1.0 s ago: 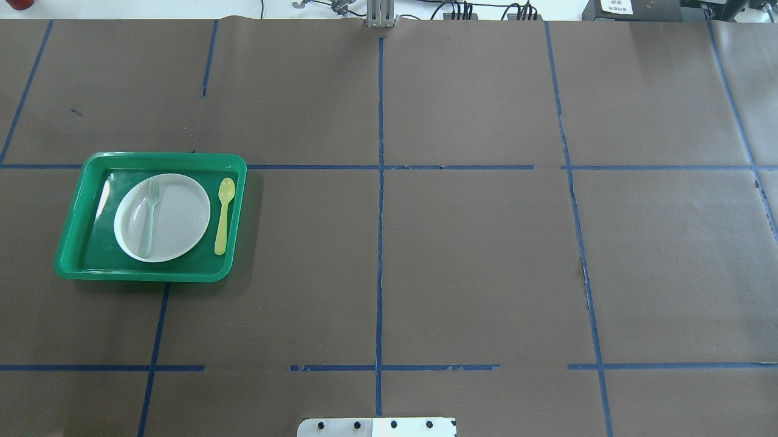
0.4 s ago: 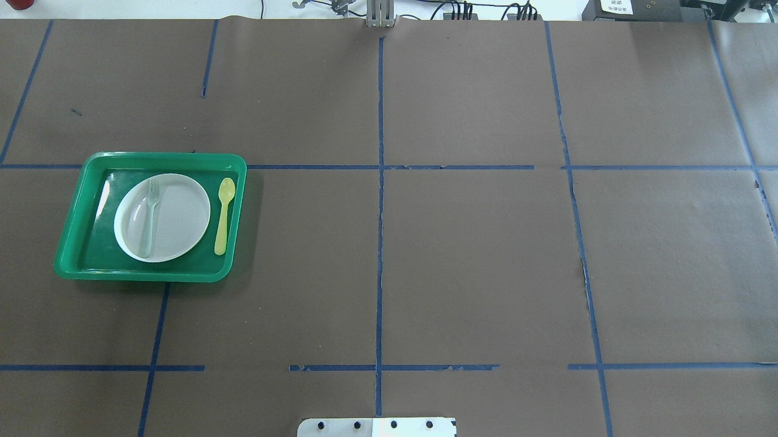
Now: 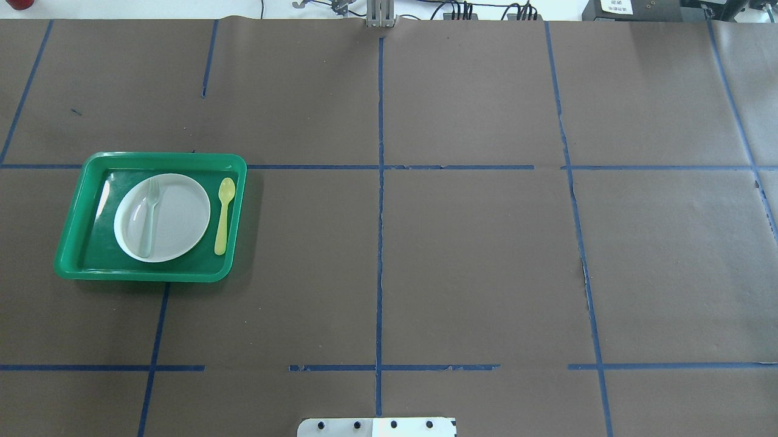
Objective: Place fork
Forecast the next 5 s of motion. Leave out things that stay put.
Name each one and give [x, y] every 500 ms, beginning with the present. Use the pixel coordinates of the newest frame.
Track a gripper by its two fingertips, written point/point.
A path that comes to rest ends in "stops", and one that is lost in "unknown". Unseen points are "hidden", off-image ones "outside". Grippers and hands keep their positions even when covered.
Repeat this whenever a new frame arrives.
pale green plastic fork: [150, 217] [150, 217] [150, 217] [150, 217] [150, 217] [150, 217] [150, 217] [147, 218] [142, 211] [81, 197] [88, 200]
robot's left gripper: outside outside outside/[45, 167] [87, 185]/[131, 185] [120, 211]/[160, 210] [130, 217]/[164, 217] [134, 219]/[160, 219] [145, 220]/[152, 220] [141, 211]/[148, 211] [80, 196]/[88, 197] [85, 194]/[93, 194]

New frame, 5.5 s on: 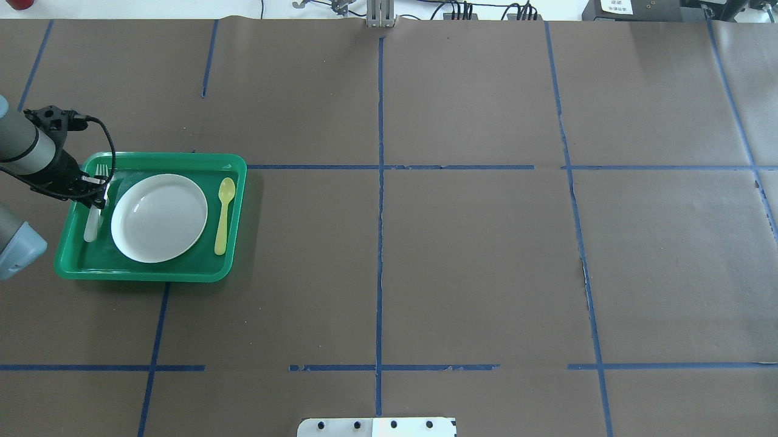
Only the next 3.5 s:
robot's left gripper: [92, 203]/[100, 204] [90, 203]/[109, 203] [60, 173]/[82, 175] outside outside outside outside outside

